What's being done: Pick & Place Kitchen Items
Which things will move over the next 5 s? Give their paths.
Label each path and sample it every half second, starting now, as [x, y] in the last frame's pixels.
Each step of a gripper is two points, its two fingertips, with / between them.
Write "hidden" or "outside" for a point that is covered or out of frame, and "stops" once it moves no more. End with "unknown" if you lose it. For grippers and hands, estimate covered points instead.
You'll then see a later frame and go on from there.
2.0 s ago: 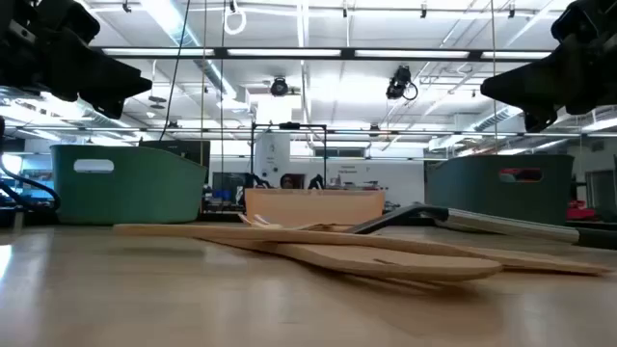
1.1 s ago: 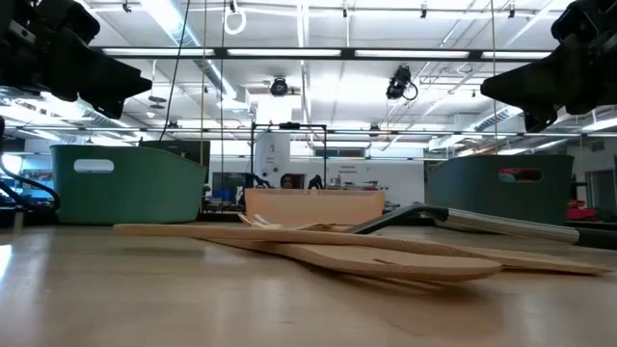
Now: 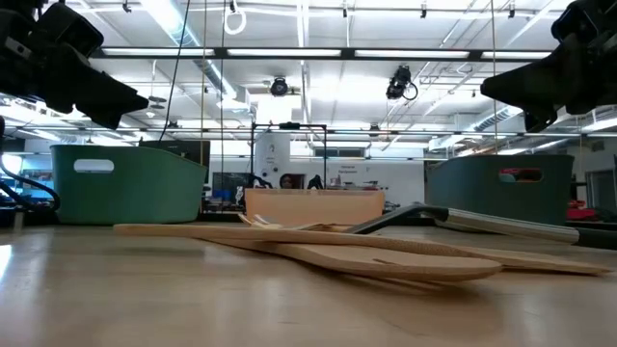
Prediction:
robot's left gripper: [147, 104]/[137, 97] [147, 103]/[137, 97] [149, 91]/[140, 83] [160, 71]/[153, 61] [187, 67]/[181, 57] [251, 51]/[248, 41] [256, 60]/[251, 50] stops
robot's right gripper: [482, 84]/[480, 89] [482, 84]/[480, 88] [482, 84]/[480, 88] [482, 56]/[479, 62] [483, 31]/[480, 38] [454, 0]/[449, 8] [490, 68]/[486, 72] [495, 154]/[486, 154] [481, 187]/[470, 182] [473, 214]/[462, 202] [475, 217]/[464, 206]

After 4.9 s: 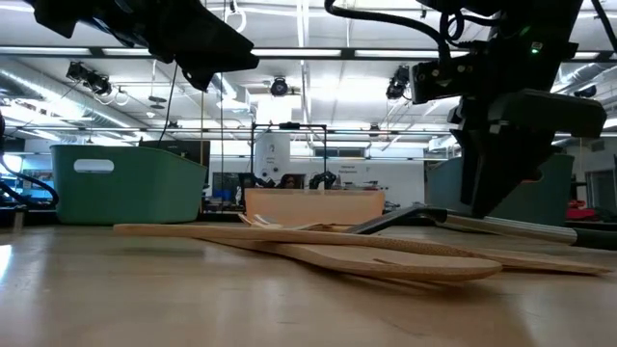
black slotted spatula with metal shaft: [499, 225] [499, 225] [499, 225] [501, 175] [498, 82] [493, 46] [492, 69] [486, 98] [477, 129] [477, 145] [477, 161]
robot's left gripper: [256, 61]/[251, 50] [255, 62]/[251, 51] [255, 62]/[251, 51] [254, 64]/[250, 53] [254, 65]/[249, 55] [253, 67]/[249, 56] [251, 65]/[246, 53] [249, 64]/[243, 50] [246, 71]/[240, 57] stops
robot's right gripper: [473, 216]/[463, 204] [477, 235]/[466, 223] [482, 258]/[477, 252] [486, 200]/[481, 198] [472, 78]/[473, 79] [467, 44]/[474, 45] [471, 62]/[479, 60] [474, 96]/[481, 94] [465, 136]/[472, 134] [471, 153]/[478, 152] [471, 161]/[478, 159]

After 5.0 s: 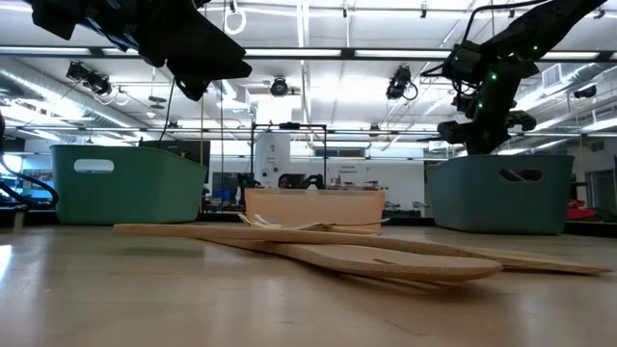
black slotted spatula with metal shaft: [477, 161] [477, 197] stops
robot's right gripper: [471, 161]/[478, 159] [468, 162]/[482, 160] [442, 145]/[452, 146] [396, 89]/[397, 98] outside/[399, 5] outside [359, 65]/[354, 76] [343, 148]/[338, 153] [333, 174]/[327, 176] [338, 228]/[333, 224] [336, 241]/[332, 237]

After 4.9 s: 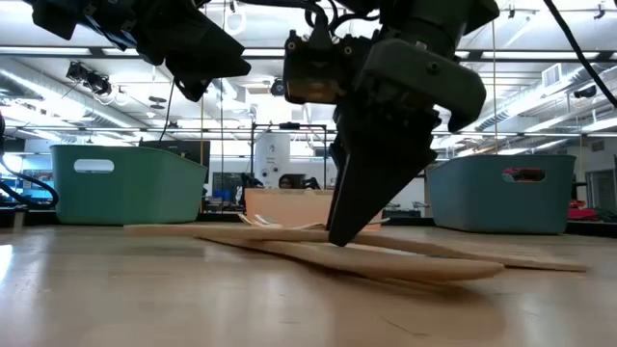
flat wooden spatula: [358, 240] [362, 239] [343, 237] [337, 237] [338, 236] [339, 236] [337, 236] [336, 237] [336, 237] [337, 237] [341, 233]
slotted wooden spoon: [350, 257] [340, 252] [331, 251] [330, 251] [330, 251] [330, 251] [327, 250] [322, 250] stops
robot's right gripper: [337, 241]/[332, 237] [332, 239]/[331, 231] [337, 235]/[337, 234] [333, 233]/[333, 232] [327, 219]/[327, 216] [324, 206]/[325, 203] [334, 225]/[334, 222] [327, 229]/[328, 225] [317, 222]/[319, 220] [324, 225]/[325, 223] [331, 241]/[331, 237]

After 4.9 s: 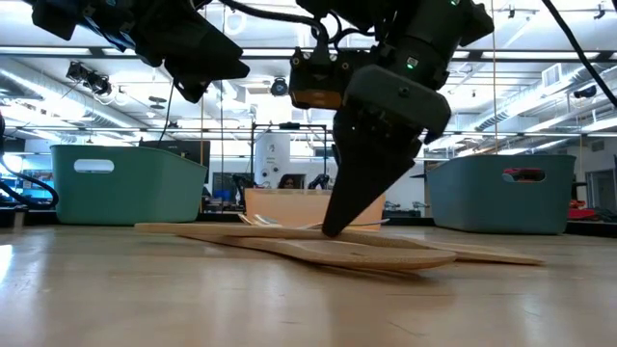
flat wooden spatula: [339, 237] [350, 217] [361, 197] [371, 177] [414, 126] [447, 102] [470, 104] [482, 132] [491, 158] [495, 173] hidden
robot's right gripper: [327, 232]/[328, 229] [344, 263]/[344, 256] [349, 259]/[349, 254] [364, 184]/[363, 184] [404, 127]/[406, 127] [434, 102]/[439, 101] [454, 110]/[461, 108] [462, 128]/[470, 126] [475, 163]/[484, 161] [474, 179]/[483, 178] [467, 179]/[486, 177]

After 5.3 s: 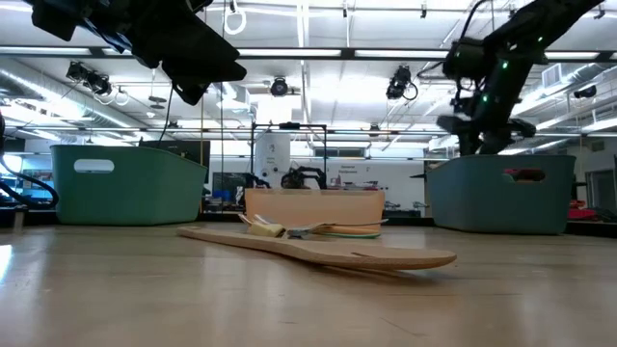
robot's left gripper: [243, 73]/[236, 59] [241, 72]/[234, 57] [231, 60]/[217, 47] [251, 107]/[234, 103] [270, 174]/[251, 175] [268, 207]/[246, 213] [275, 206]/[253, 212] [294, 227]/[254, 243] [303, 244]/[263, 258] [291, 259]/[254, 266] [283, 266]/[256, 270]
robot's right gripper: [461, 167]/[476, 167] [423, 94]/[428, 105] [405, 22]/[404, 40] [391, 28]/[391, 45] [376, 34]/[376, 51] [368, 39]/[369, 56] stops

